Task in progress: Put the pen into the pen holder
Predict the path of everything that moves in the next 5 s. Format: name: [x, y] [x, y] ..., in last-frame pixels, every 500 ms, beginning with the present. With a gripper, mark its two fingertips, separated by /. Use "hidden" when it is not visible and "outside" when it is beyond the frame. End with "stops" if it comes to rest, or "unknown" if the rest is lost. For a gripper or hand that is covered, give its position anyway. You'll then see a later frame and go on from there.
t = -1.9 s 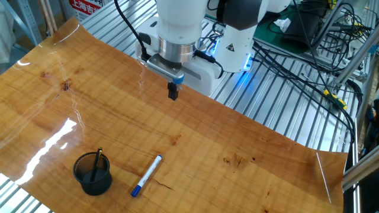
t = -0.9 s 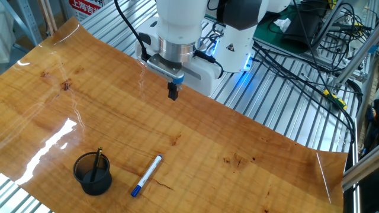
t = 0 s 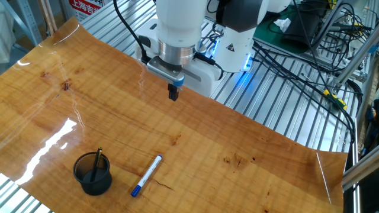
gripper: [173, 98]/[173, 98] [173, 102]/[173, 102] [173, 104]/[173, 104] [170, 106]/[170, 106] [167, 110]/[167, 110] [167, 114]/[167, 114] [165, 119]/[165, 119] [162, 125]/[162, 125] [159, 130]/[159, 130] [161, 132]/[161, 132] [162, 132]/[162, 132]

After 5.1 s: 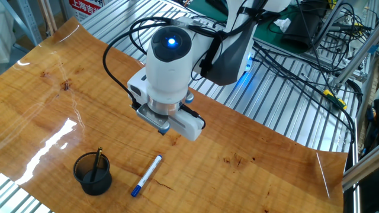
gripper: [162, 132]/[162, 132] [162, 132]/[162, 132] [162, 132]/[162, 132] [165, 133]/[165, 133] [165, 133]/[165, 133] [164, 133]/[164, 133] [164, 135]/[164, 135] [159, 143]/[159, 143] [153, 148]/[153, 148] [155, 154]/[155, 154] [155, 160]/[155, 160]

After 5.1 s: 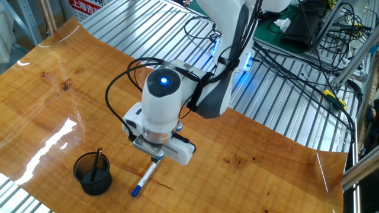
gripper: [155, 161]/[155, 161] [154, 161]/[154, 161] [154, 161]/[154, 161] [154, 161]/[154, 161] [154, 161]/[154, 161] [144, 154]/[166, 168] stops

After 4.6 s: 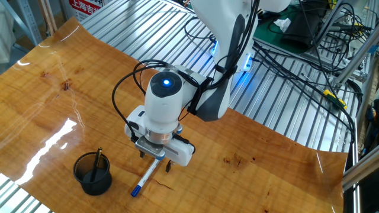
white marker with blue cap: [147, 176] [147, 176] [147, 176] [147, 176] [147, 176] [146, 176] [147, 175] [148, 173] [149, 171] [149, 163] [147, 152]
gripper: [144, 157]/[166, 170] [144, 157]/[166, 170] [144, 157]/[166, 170] [144, 157]/[166, 170] [144, 157]/[166, 170] [144, 157]/[166, 170] [154, 163]/[156, 164] [155, 161]/[157, 162] [158, 157]/[160, 158] [159, 152]/[161, 153] [159, 140]/[161, 141]

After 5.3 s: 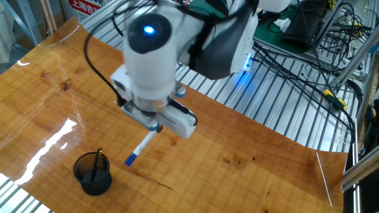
white marker with blue cap: [144, 143] [141, 138] [137, 137] [137, 135] [136, 134] [135, 130] [136, 126] [133, 127] [127, 129] [121, 130] [120, 133]
gripper: [156, 129]/[158, 130] [152, 121]/[154, 123] [148, 119]/[150, 121] [147, 118]/[150, 120] [143, 117]/[145, 118] [142, 113]/[144, 115] [145, 111]/[148, 113] [142, 112]/[144, 114] [137, 113]/[139, 115] [130, 114]/[132, 116] [129, 118]/[131, 119]

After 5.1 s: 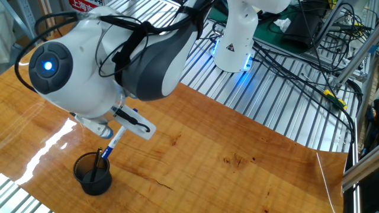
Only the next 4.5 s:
white marker with blue cap: [120, 134] [117, 138] [114, 144] [113, 146] [107, 145] [106, 146] stops
gripper: [129, 118]/[131, 119] [126, 122]/[128, 123] [123, 128]/[125, 129] [122, 130]/[124, 131] [116, 129]/[118, 131] [116, 131]/[118, 132] stops

